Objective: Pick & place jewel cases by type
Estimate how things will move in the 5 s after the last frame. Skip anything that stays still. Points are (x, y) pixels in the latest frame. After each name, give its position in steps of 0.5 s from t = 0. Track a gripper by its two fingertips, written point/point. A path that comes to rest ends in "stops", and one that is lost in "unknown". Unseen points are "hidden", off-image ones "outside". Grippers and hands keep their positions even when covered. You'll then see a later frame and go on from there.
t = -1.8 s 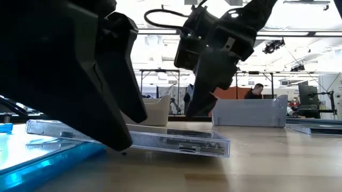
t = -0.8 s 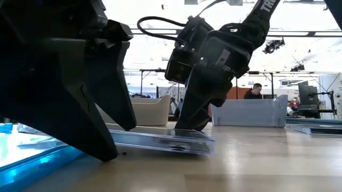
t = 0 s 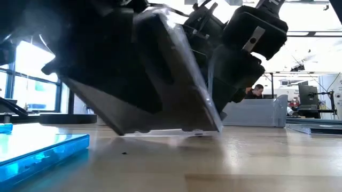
clear jewel case with black tray: (143, 81) (138, 83) (134, 83) (123, 81) (99, 12) (151, 45) (146, 67) hidden hidden hidden hidden
robot's left gripper: (161, 65)/(155, 78) (156, 69)/(149, 81) (151, 72)/(150, 73) (145, 65)/(145, 66) (130, 3)/(130, 3) (162, 39)/(162, 40) (152, 70)/(152, 70) (146, 84)/(147, 88) (146, 73)/(148, 79) (175, 43)/(180, 42) (101, 19)/(95, 11)
robot's right gripper: (219, 107)/(200, 131) (215, 109)/(197, 132) (229, 98)/(209, 126) (309, 111)/(287, 134) outside (341, 63)/(318, 72) outside outside outside outside outside

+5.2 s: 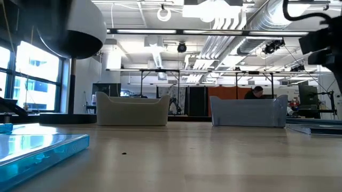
clear jewel case with black tray: (320, 129) (320, 129) (310, 132) (284, 134) (256, 136) (250, 137) (250, 137) (250, 137) (250, 137) (256, 137) (281, 137)
robot's left gripper: (62, 20)/(54, 15) (31, 59)/(30, 62) (53, 67)/(54, 70) (96, 75)/(99, 78) (144, 70)/(148, 70) (151, 3)/outside (192, 51)/(196, 44) (187, 73)/(193, 66) (181, 97)/(194, 84) (206, 126)/(222, 111) (220, 123)/(236, 107)
robot's right gripper: outside outside/(333, 126) (328, 135)/(313, 133) (261, 139)/(249, 135) (276, 82)/(259, 79) (337, 106)/(315, 97) (314, 129)/(295, 118) (300, 128)/(275, 113) (309, 131)/(279, 115) (292, 128)/(266, 112) (291, 112)/(268, 102)

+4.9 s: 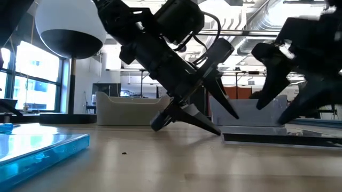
clear jewel case with black tray: (281, 137) (282, 137) (280, 137) (279, 137) (279, 133) (268, 127) (182, 148) (106, 150) (94, 150) stops
robot's left gripper: (221, 122)/(238, 106) (216, 125)/(233, 110) (210, 132)/(228, 118) (213, 131)/(231, 115) (222, 111)/(240, 95) (200, 98)/(223, 79) (99, 102)/(123, 87) (50, 89)/(65, 78) outside/(9, 73) outside outside
robot's right gripper: (280, 122)/(260, 108) outside/(330, 120) (332, 145)/(312, 139) (306, 138)/(291, 135) (314, 140)/(295, 136) (304, 126)/(278, 126) (235, 145)/(213, 137) (203, 143)/(183, 134) (214, 149)/(191, 137) (222, 154)/(197, 141) (217, 150)/(192, 138)

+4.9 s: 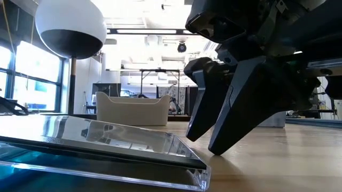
clear jewel case with black tray: (94, 150) (95, 150) (118, 145) (110, 111) (104, 107) (102, 112) (104, 109) (161, 114) (200, 116) (207, 106) (190, 77)
blue translucent disc case: (28, 154) (28, 154) (40, 157) stops
robot's left gripper: outside (4, 103)/(40, 76) (47, 96)/(81, 65) (109, 101)/(135, 77) (116, 100)/(141, 77) (127, 90)/(140, 77) (135, 83)/(147, 71) (184, 50)/(193, 38) (193, 52)/(195, 49) (204, 64)/(204, 63) (184, 50)/(185, 49)
robot's right gripper: (221, 152)/(195, 140) (212, 149)/(189, 137) (214, 150)/(190, 138) (209, 148)/(188, 135) (221, 154)/(196, 139) (225, 148)/(202, 127) (246, 81)/(233, 69) (254, 36)/(244, 35) (281, 42)/(267, 39) (311, 49)/(294, 45) (324, 47)/(306, 43)

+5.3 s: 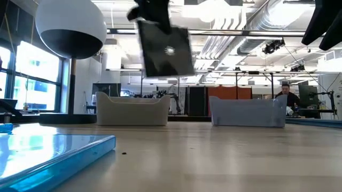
clear jewel case with black tray: (167, 50) (138, 67) (138, 90) (136, 98) (135, 101) stops
blue translucent disc case: (42, 157) (42, 157) (42, 157) (42, 157) (42, 157) (56, 155) (127, 147) (198, 139) (216, 137) stops
robot's left gripper: (169, 27)/(170, 26) (146, 46)/(147, 46) (146, 75)/(146, 76) (141, 77)/(145, 82) (147, 55)/(155, 56) outside (4, 103)/outside (167, 106)/(180, 111) (157, 79)/(169, 80) (139, 91)/(155, 83) (158, 83)/(178, 79)
robot's right gripper: (323, 47)/(305, 42) (321, 46)/(304, 42) (323, 47)/(306, 42) (324, 46)/(306, 42) (324, 46)/(306, 42) (322, 23)/(296, 25) (298, 28)/(278, 29) (307, 41)/(273, 38) (296, 108)/(266, 93) (285, 122)/(261, 106) (297, 124)/(272, 107)

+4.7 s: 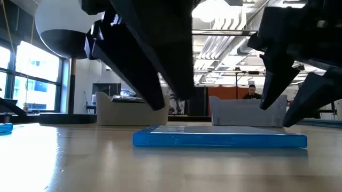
blue translucent disc case: (217, 137) (217, 137) (219, 137) (222, 139) (221, 146) (212, 145) (212, 145) (212, 145) (212, 145) (216, 146) (218, 145)
robot's left gripper: (162, 80)/(187, 63) (169, 85)/(187, 85) (180, 98)/(197, 99) (183, 122)/(204, 123) (184, 115)/(210, 112) (155, 87)/(174, 85) (129, 60)/(137, 57) (133, 62)/(142, 51) (157, 111)/(172, 95) (152, 130)/(170, 113) (171, 122)/(189, 101)
robot's right gripper: (285, 124)/(264, 108) (296, 117)/(267, 101) (305, 145)/(275, 125) (299, 146)/(276, 125) (293, 115)/(276, 97) outside/(321, 91) outside/(314, 97) (328, 112)/(286, 91) (315, 134)/(275, 112) (297, 144)/(262, 120) (297, 145)/(259, 124)

